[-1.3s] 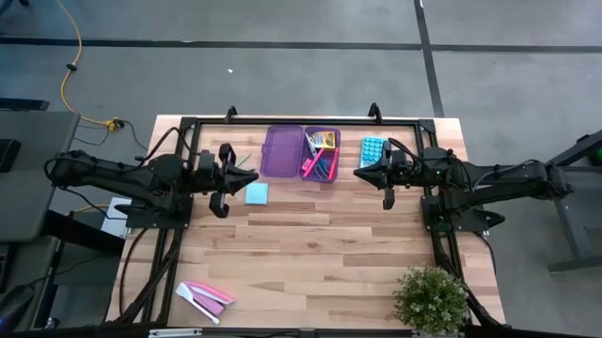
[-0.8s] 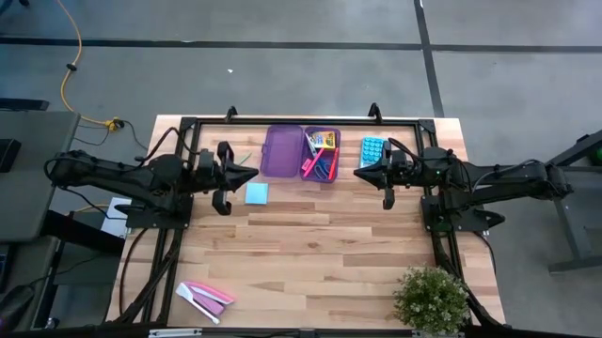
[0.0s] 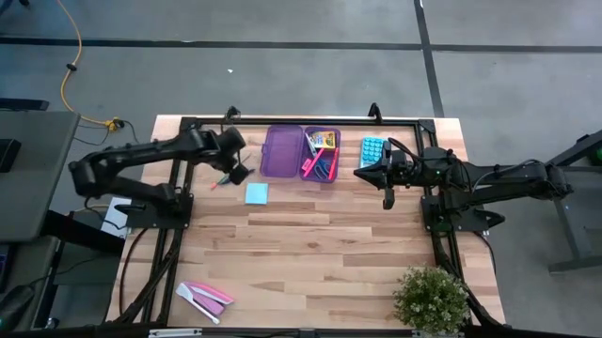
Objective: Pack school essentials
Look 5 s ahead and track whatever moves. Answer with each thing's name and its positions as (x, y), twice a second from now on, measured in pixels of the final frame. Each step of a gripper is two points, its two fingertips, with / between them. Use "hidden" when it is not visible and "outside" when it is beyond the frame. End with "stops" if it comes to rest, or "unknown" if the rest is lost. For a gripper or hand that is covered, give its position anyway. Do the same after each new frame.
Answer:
dark blue pen: (237, 177) (237, 177) (237, 177) (238, 176) (242, 171) (256, 163) (275, 166) (279, 182) (282, 179) (292, 171) hidden
robot's left gripper: (232, 165)/(232, 165) (236, 172)/(238, 174) (237, 173)/(240, 178) (238, 177)/(240, 181) (240, 177)/(241, 178) (263, 154)/(263, 155) (272, 164)/(272, 165) (281, 180)/(281, 181) (281, 180)/(281, 181) (303, 164)/(303, 164) (332, 151)/(333, 151)

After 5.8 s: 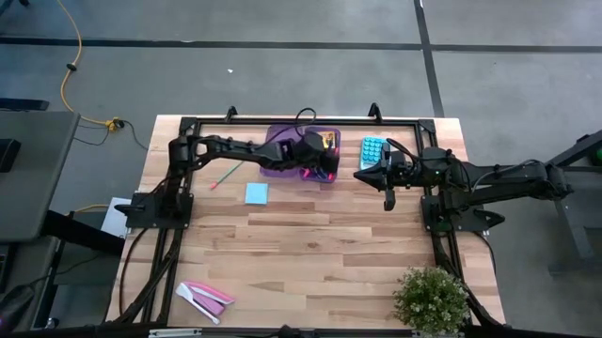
robot's left gripper: (328, 156)/(328, 156) (329, 159)/(331, 159) (328, 157)/(333, 159) (318, 124)/(322, 132) (278, 166)/(278, 174) (270, 173)/(269, 182) (270, 174)/(269, 183) (270, 174)/(269, 182) (253, 147)/(258, 150) (224, 171)/(230, 174) (222, 175)/(228, 179)

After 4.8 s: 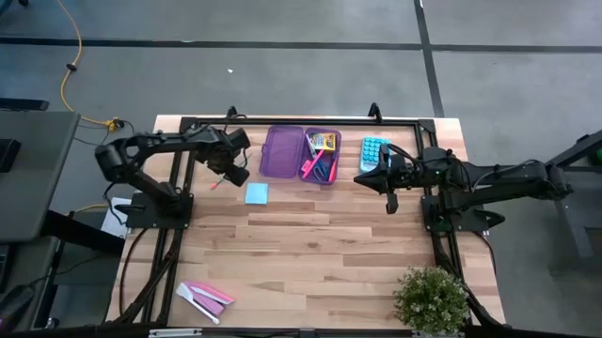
green pencil with pink eraser: (230, 172) (230, 172) (235, 164) (239, 157) (250, 156) (272, 166) (293, 176) (307, 166) (316, 143) (323, 127) (321, 143)
robot's left gripper: (223, 174)/(229, 177) (223, 177)/(228, 181) (227, 180)/(227, 180) (230, 175)/(230, 175) (253, 143)/(254, 144) (282, 169)/(282, 169) (306, 190)/(306, 190) (305, 189)/(305, 189) (306, 168)/(306, 168) (321, 137)/(322, 138) (319, 156)/(320, 156)

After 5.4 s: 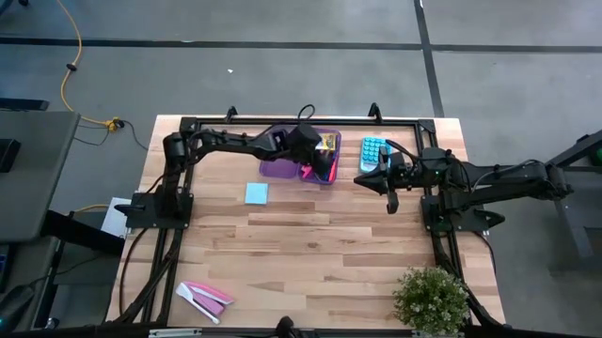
robot's left gripper: (325, 160)/(325, 160) (324, 163)/(324, 163) (318, 163)/(320, 165) (316, 151)/(321, 154) (309, 122)/(310, 128) (271, 172)/(270, 178) (268, 168)/(268, 173) (268, 168)/(268, 173) (270, 165)/(271, 170) (253, 181)/(257, 192) (254, 196)/(254, 208)

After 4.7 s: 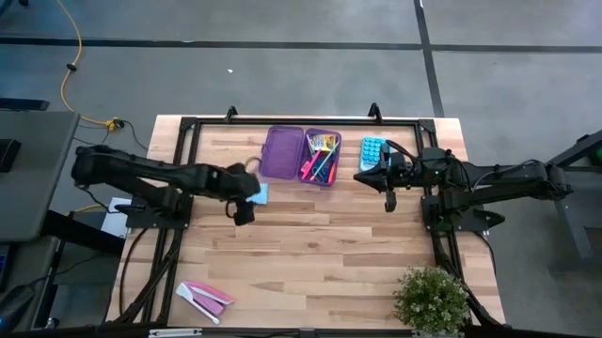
robot's left gripper: (254, 191)/(256, 203) (254, 196)/(253, 208) (255, 196)/(255, 205) (256, 199)/(256, 199) (261, 195)/(261, 195) (262, 181)/(262, 183) (269, 193)/(269, 193) (270, 189)/(270, 189) (259, 207)/(259, 207) (273, 193)/(273, 193) (272, 189)/(272, 189)

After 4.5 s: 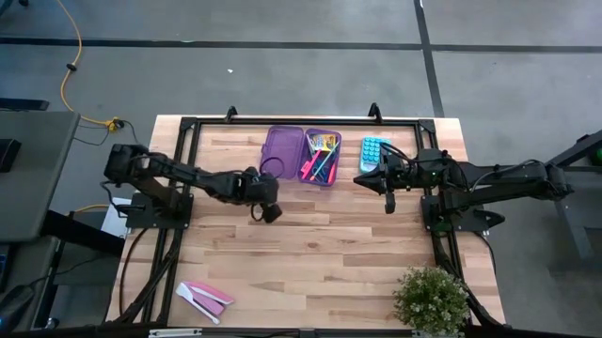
light blue sticky note pad: hidden hidden hidden hidden (240, 192) (240, 192) (240, 192) (241, 190) (242, 185) (248, 176) (270, 171)
robot's left gripper: (273, 193)/(273, 193) (272, 189)/(272, 189) (253, 204)/(253, 204) (243, 209)/(243, 209) (249, 187)/(252, 191) (247, 188)/(254, 196) (245, 187)/(252, 195) (248, 189)/(249, 190) (249, 185)/(249, 185) (249, 173)/(249, 173) (270, 162)/(270, 162)

